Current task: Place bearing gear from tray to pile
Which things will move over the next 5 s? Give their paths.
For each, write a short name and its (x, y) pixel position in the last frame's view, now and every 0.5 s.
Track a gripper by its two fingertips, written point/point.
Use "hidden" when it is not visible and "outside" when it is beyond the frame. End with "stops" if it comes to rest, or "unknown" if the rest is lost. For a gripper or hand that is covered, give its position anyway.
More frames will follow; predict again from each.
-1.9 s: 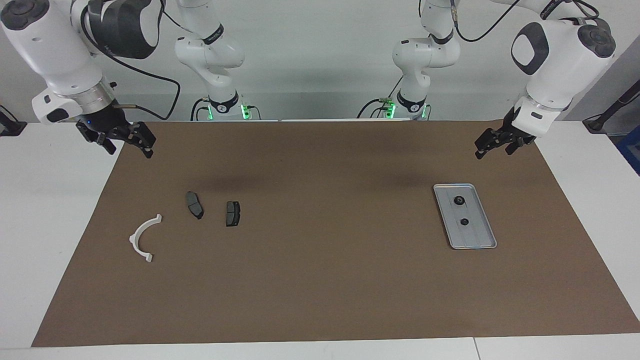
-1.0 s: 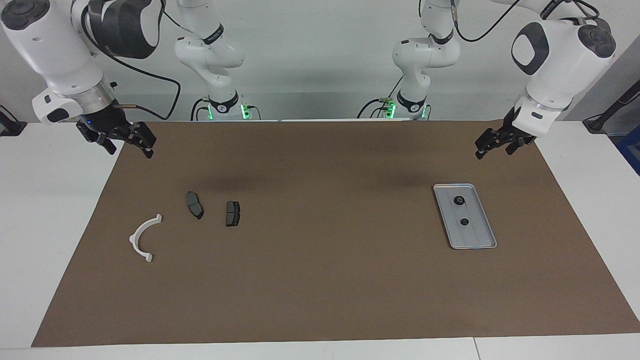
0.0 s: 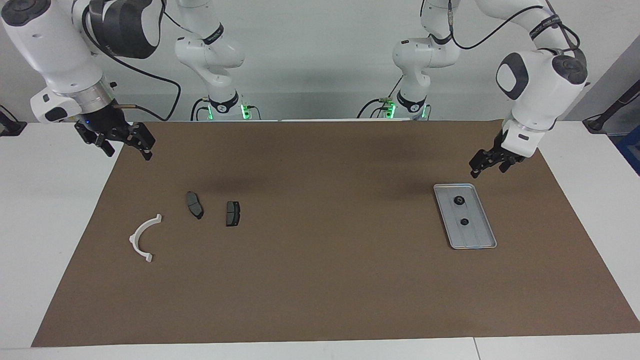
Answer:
larger black bearing gear: (459, 200) (459, 200) (459, 200) (459, 200) (459, 200) (459, 202) (430, 206) (340, 209) (332, 212) stops
robot's left gripper: (466, 186)/(492, 180) (456, 195)/(477, 191) (452, 205)/(469, 201) (452, 205)/(467, 202) (453, 204)/(464, 202) (459, 206)/(467, 203) (403, 212)/(411, 207) (335, 213)/(343, 208) (330, 217)/(338, 212) (327, 221)/(345, 210) (366, 220)/(388, 206)

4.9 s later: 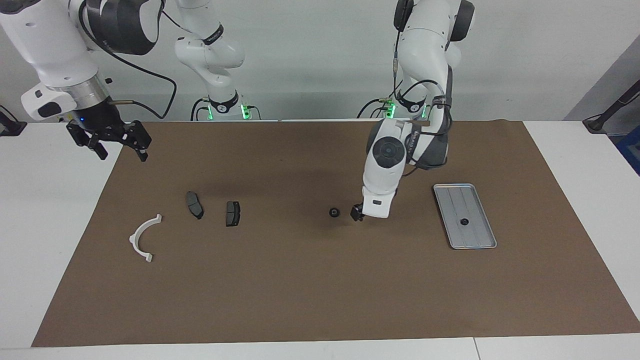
robot's left gripper: (359, 220)/(381, 205) (432, 229)/(453, 219) (457, 231)/(477, 225) (458, 224)/(477, 219) (459, 224)/(476, 220) (460, 226)/(477, 221) (460, 226)/(474, 222) (460, 225)/(472, 222) stops
robot's right gripper: (106, 157)/(143, 159) (176, 198)/(211, 202) (263, 193)/(296, 197) (301, 198)/(330, 203) (315, 205)/(344, 209) (321, 207)/(349, 211) stops

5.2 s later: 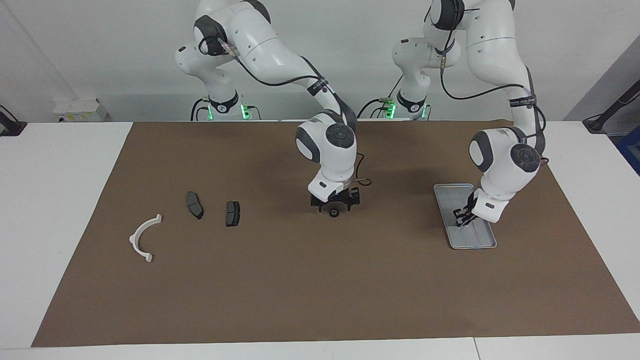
larger black bearing gear: (334, 212) (334, 212) (334, 212) (331, 209) (304, 207) (167, 214) (176, 225) (180, 231) stops
smaller black bearing gear: (464, 221) (464, 221) (465, 222) (439, 222) (407, 219) (328, 202) (330, 210) stops
robot's left gripper: (460, 225)/(467, 223) (463, 226)/(469, 224) (461, 227)/(467, 225) (434, 225)/(440, 223) (386, 219)/(391, 215) (328, 205)/(333, 201) (330, 214)/(335, 210) (324, 215)/(338, 206) (363, 213)/(381, 195) (427, 191)/(448, 175) (463, 186)/(486, 173)
robot's right gripper: (321, 211)/(348, 210) (322, 212)/(346, 211) (329, 213)/(339, 213) (324, 210)/(334, 210) (263, 204)/(275, 204) (161, 213)/(174, 211) (170, 225)/(182, 223) (176, 233)/(188, 231) stops

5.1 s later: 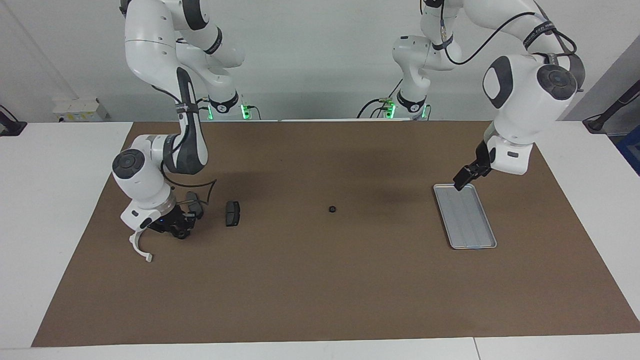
robot's left gripper: (469, 179)/(493, 167) (467, 168)/(491, 157) (473, 168)/(496, 157) (486, 159)/(512, 151) (485, 155)/(515, 151) (489, 154)/(519, 150) (488, 155)/(519, 152) (479, 157)/(510, 155) (474, 156)/(506, 154) (478, 155)/(510, 153) (482, 153)/(514, 151)
robot's right gripper: (177, 235)/(188, 233) (168, 234)/(193, 232) (205, 220)/(235, 220) (292, 198)/(321, 199) (312, 209)/(339, 211) (318, 212)/(345, 213) (317, 213)/(343, 214) (319, 211)/(346, 211) (321, 210)/(345, 211) (321, 211)/(342, 211) (328, 212)/(336, 212)

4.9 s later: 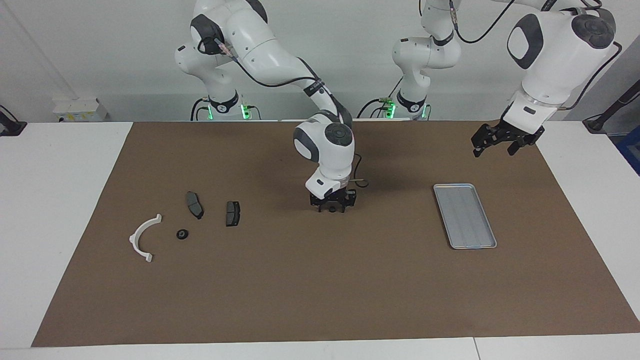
smaller black bearing gear: (332, 209) (327, 211) (249, 225) (213, 234) stops
robot's right gripper: (326, 211)/(338, 212) (326, 212)/(333, 213) (249, 226)/(257, 226) (209, 236)/(217, 235) (204, 233)/(212, 232) (205, 233)/(212, 232) (207, 233)/(215, 232) (208, 233)/(215, 232) (203, 233)/(220, 230) (171, 221)/(206, 217) (126, 166)/(166, 167)

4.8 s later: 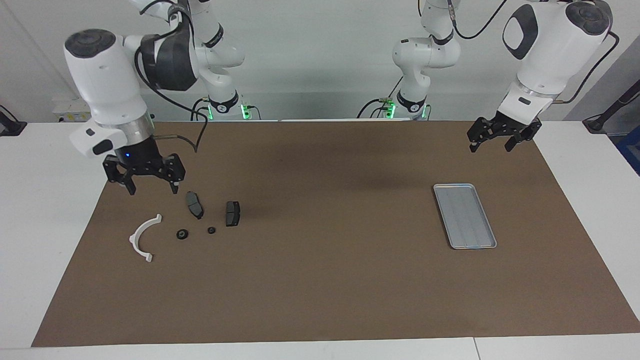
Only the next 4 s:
robot's right gripper: (135, 191)/(174, 191) (128, 145)/(166, 146) (141, 146)/(176, 146) (140, 160)/(175, 160) (139, 156)/(173, 157) (146, 156)/(181, 156) (148, 156)/(183, 155) (145, 155)/(180, 155) (139, 153)/(174, 155)

